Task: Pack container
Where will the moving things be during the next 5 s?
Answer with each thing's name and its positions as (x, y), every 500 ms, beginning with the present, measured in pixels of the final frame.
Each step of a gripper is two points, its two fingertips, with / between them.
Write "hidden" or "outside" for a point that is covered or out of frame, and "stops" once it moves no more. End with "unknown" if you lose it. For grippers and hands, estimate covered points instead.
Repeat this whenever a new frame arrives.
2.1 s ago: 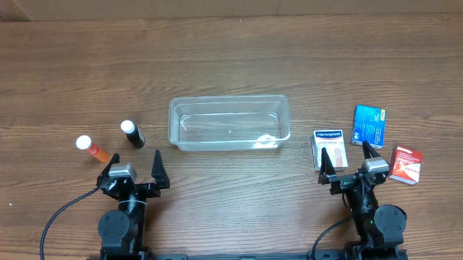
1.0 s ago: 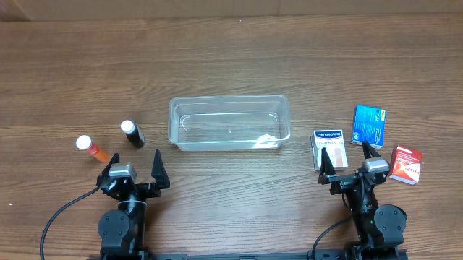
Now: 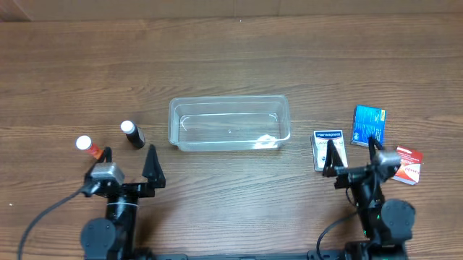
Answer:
dark bottle with white cap: (133, 134) hidden (133, 134) (133, 134) (133, 134) (133, 134) (150, 130) (179, 122) (185, 119) stops
robot's left gripper: (111, 148)/(152, 145) (99, 129)/(144, 119) (108, 118)/(146, 107) (124, 134)/(149, 127) (126, 134)/(142, 130) (123, 132)/(134, 129) (149, 100)/(159, 98) (173, 111)/(183, 110) (172, 112)/(191, 110) (126, 96)/(170, 90) (56, 148)/(92, 123)
robot's right gripper: (328, 143)/(368, 138) (329, 114)/(369, 115) (346, 120)/(385, 130) stops

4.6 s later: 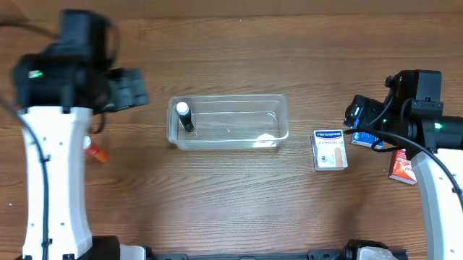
orange tube with white cap: (93, 149) (93, 149) (93, 149) (119, 141) (151, 131) (173, 127) (177, 131) stops
robot's left gripper: (94, 107)/(139, 94) (63, 152)/(98, 128) (85, 153)/(101, 142) (92, 155)/(99, 150) (156, 121)/(165, 118) (171, 128)/(179, 126) (170, 135)/(189, 131) (133, 93)/(176, 85) (78, 102)/(122, 83) (80, 104)/(124, 86) (81, 106)/(124, 87)
robot's right gripper: (346, 120)/(385, 129) (345, 120)/(384, 129) (345, 120)/(384, 129) (345, 120)/(384, 129) (345, 120)/(384, 129) (345, 120)/(384, 129) (345, 120)/(384, 129) (345, 121)/(384, 130) (327, 141)/(362, 146) (317, 155)/(350, 155) (315, 157)/(348, 157)

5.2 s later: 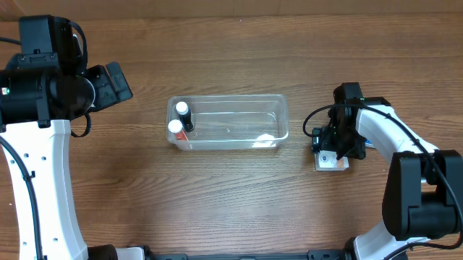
white Hansaplast box: (331, 149) (302, 131) (274, 113) (243, 121) (237, 123) stops
blue box: (369, 126) (369, 126) (369, 126) (369, 126) (369, 126) (369, 126) (363, 125) (332, 116) (301, 107) (274, 104) (265, 122)
robot's right gripper: (316, 157)/(347, 157) (318, 128)/(345, 126) (263, 113)/(289, 110) (259, 120)/(289, 117) (303, 93)/(344, 95) (362, 115)/(398, 120) (353, 129)/(386, 133) (353, 128)/(378, 133) (345, 112)/(370, 113) (250, 116)/(277, 111) (253, 121)/(284, 118)

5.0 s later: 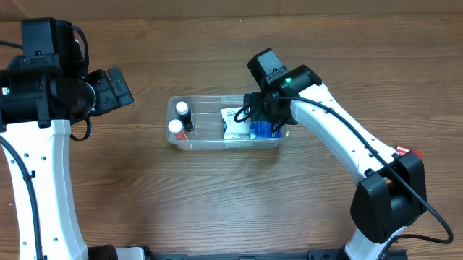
red and white box: (406, 165) (406, 165) (406, 165) (404, 165) (373, 156) (322, 140) (271, 125) (256, 124) stops
robot's left gripper: (82, 112)/(125, 93) (82, 112)/(125, 93) (82, 111)/(125, 93) (82, 111)/(125, 92) (82, 112)/(125, 93) (82, 112)/(125, 93) (82, 113)/(126, 94) (82, 113)/(126, 95) (93, 95)/(135, 81) (102, 127)/(149, 123) (112, 189)/(155, 183)
robot's right gripper: (253, 121)/(284, 118) (263, 119)/(297, 115) (415, 137)/(448, 164) (386, 159)/(418, 177) (386, 160)/(408, 174) (307, 104)/(330, 104) (251, 124)/(271, 122) (248, 125)/(274, 122) (334, 71)/(374, 78) (341, 114)/(383, 122) (341, 148)/(382, 155)

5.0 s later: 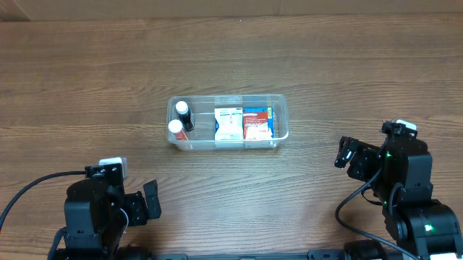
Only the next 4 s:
robot's left gripper: (112, 189)/(155, 183) (113, 189)/(155, 184) (113, 190)/(155, 184) (113, 190)/(155, 184) (113, 190)/(155, 184) (112, 189)/(154, 183) (114, 154)/(155, 153) (120, 152)/(160, 154) (120, 152)/(161, 154)
robot's right gripper: (341, 148)/(382, 155) (345, 156)/(387, 164) (320, 152)/(358, 146) (314, 157)/(352, 144) stops

